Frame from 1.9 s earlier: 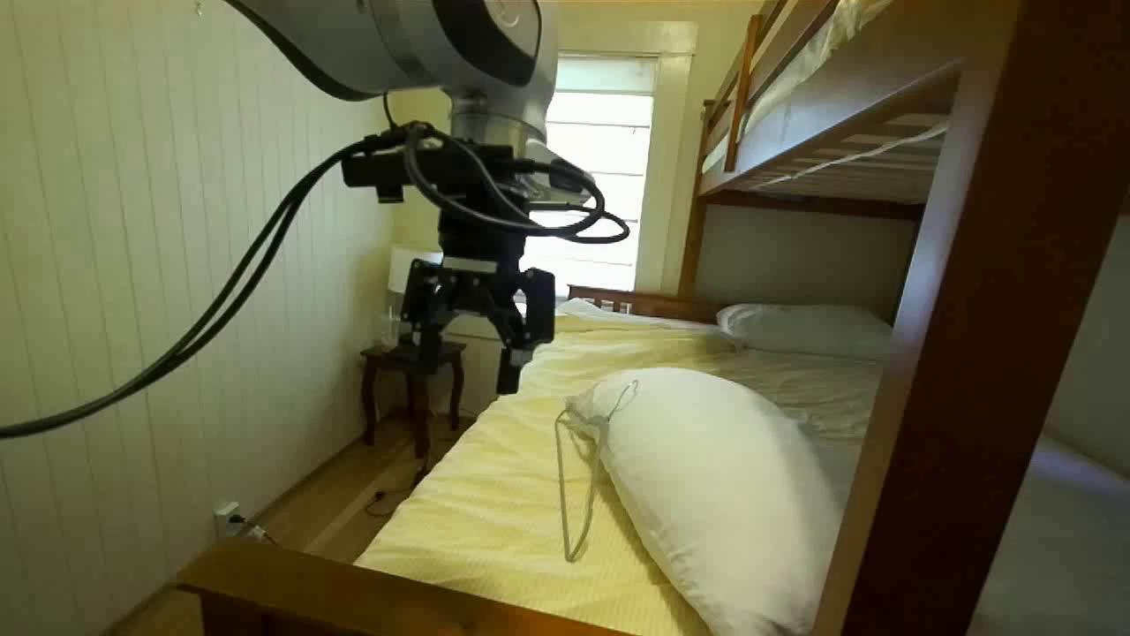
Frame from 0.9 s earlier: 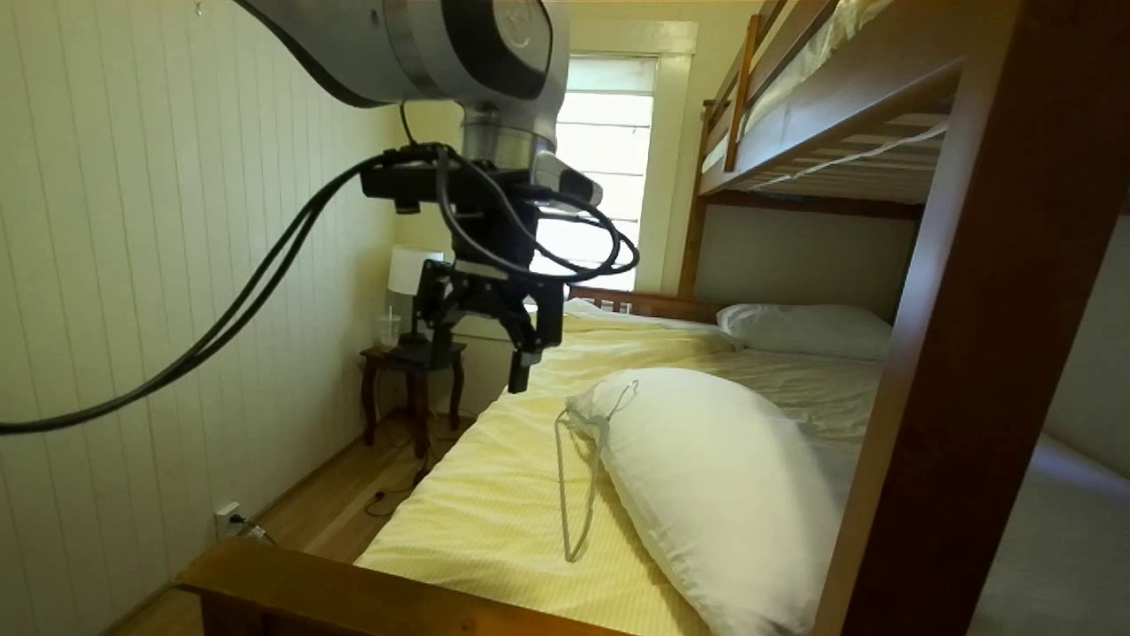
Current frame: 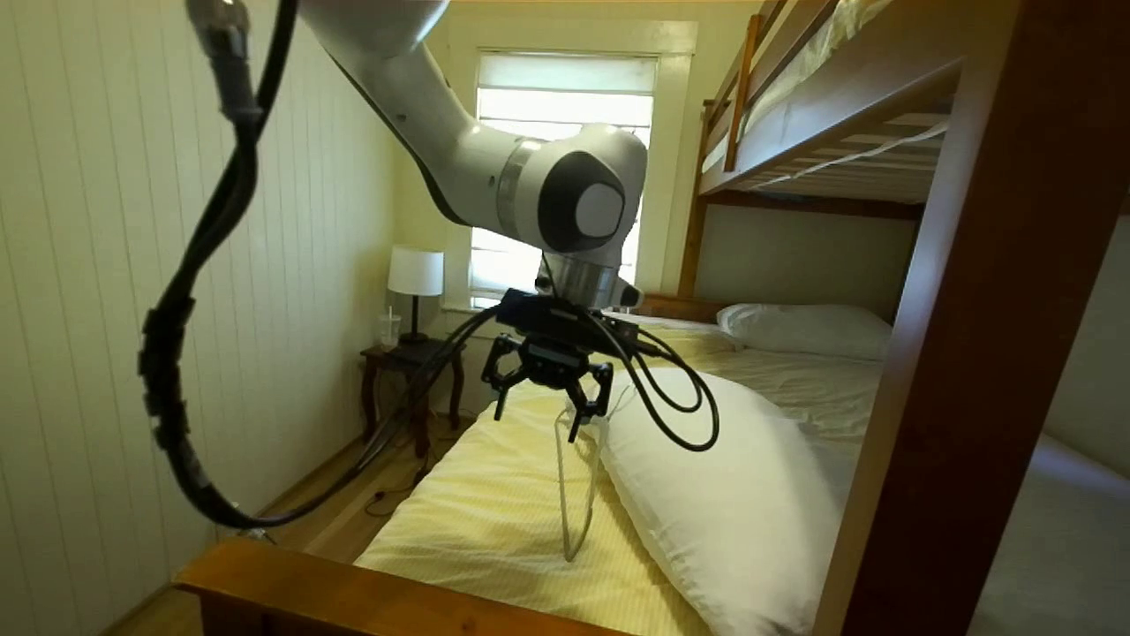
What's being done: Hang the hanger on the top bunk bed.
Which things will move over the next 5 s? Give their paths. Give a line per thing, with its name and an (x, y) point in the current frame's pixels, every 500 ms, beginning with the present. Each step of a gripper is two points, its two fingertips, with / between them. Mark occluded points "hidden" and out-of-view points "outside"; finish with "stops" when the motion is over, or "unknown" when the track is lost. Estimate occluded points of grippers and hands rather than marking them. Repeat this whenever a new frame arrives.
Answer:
gray clothes hanger: (584, 463) (584, 463) (584, 463) (584, 463) (584, 463) (582, 463) (580, 464) (577, 460) (577, 390) (605, 303) (640, 237)
gripper: (570, 439)/(503, 420) (575, 438)/(508, 420) (593, 456)/(534, 438) (609, 479)/(553, 461) (605, 486)/(561, 471) (597, 487)/(570, 478) (584, 481)/(571, 477) (581, 466)/(579, 465) (581, 391)/(578, 390) (604, 288)/(601, 288) (630, 237)/(627, 237)

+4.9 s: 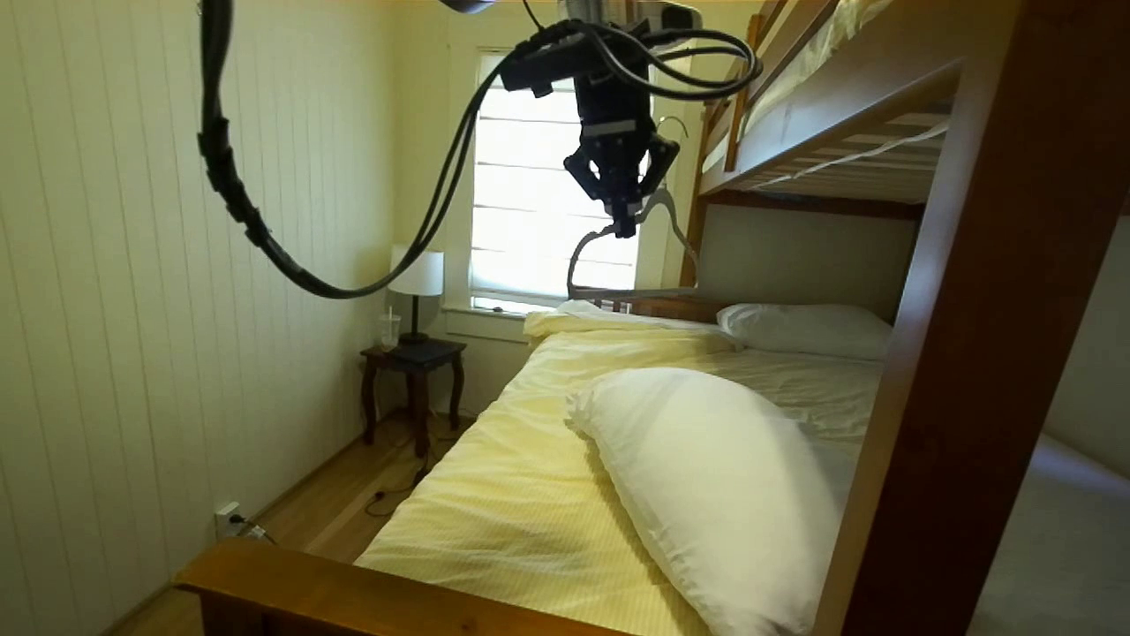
gray clothes hanger: (639, 238) (648, 228) (652, 206) (685, 186) (713, 167) (717, 143) (735, 141) (741, 150) (743, 166) (751, 175) (793, 161)
gripper: (630, 237)/(627, 237) (635, 238)/(632, 238) (648, 207)/(645, 207) (684, 178)/(680, 178) (713, 164)/(709, 163) (717, 134)/(714, 134) (737, 129)/(733, 128) (741, 144)/(738, 143) (745, 159)/(742, 158) (749, 166)/(736, 161) (770, 111)/(716, 107)

